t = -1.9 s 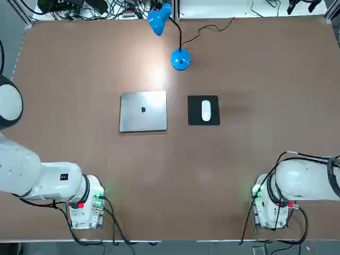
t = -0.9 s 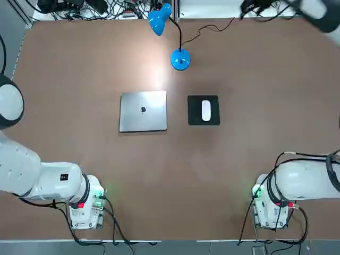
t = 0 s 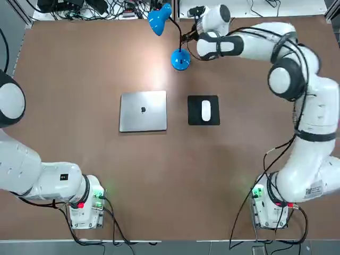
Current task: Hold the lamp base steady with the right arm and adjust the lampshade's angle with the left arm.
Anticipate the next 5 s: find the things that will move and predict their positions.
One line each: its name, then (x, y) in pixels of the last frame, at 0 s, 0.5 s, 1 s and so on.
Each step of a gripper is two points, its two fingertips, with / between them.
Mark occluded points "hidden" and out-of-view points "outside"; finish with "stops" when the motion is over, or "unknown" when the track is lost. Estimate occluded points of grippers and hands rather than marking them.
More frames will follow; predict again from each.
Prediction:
right gripper: (188, 14)/(197, 10) (183, 21)/(190, 17) (180, 26)/(187, 22) (179, 28)/(184, 24) stops

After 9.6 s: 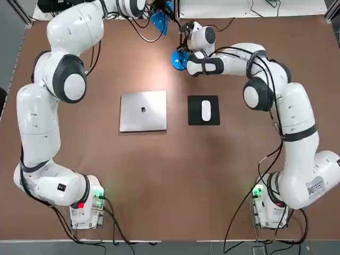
left gripper: (173, 12)/(164, 6) (173, 12)/(164, 6) (174, 11)/(164, 6) (174, 10)/(164, 6) (175, 9)/(164, 6) (175, 8)/(164, 5) (175, 8)/(164, 5) (175, 9)/(164, 7) (175, 10)/(163, 7) (174, 10)/(161, 7) (167, 9)/(155, 5)

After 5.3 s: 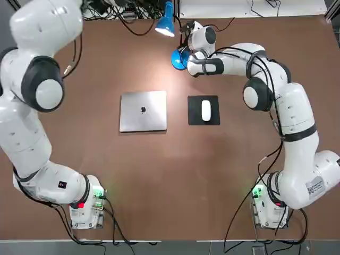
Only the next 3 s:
right gripper: (179, 29)/(182, 26) (179, 28)/(183, 25) (179, 27)/(185, 23) (179, 25)/(187, 21) (186, 24)/(195, 18) (202, 14)/(212, 8) outside

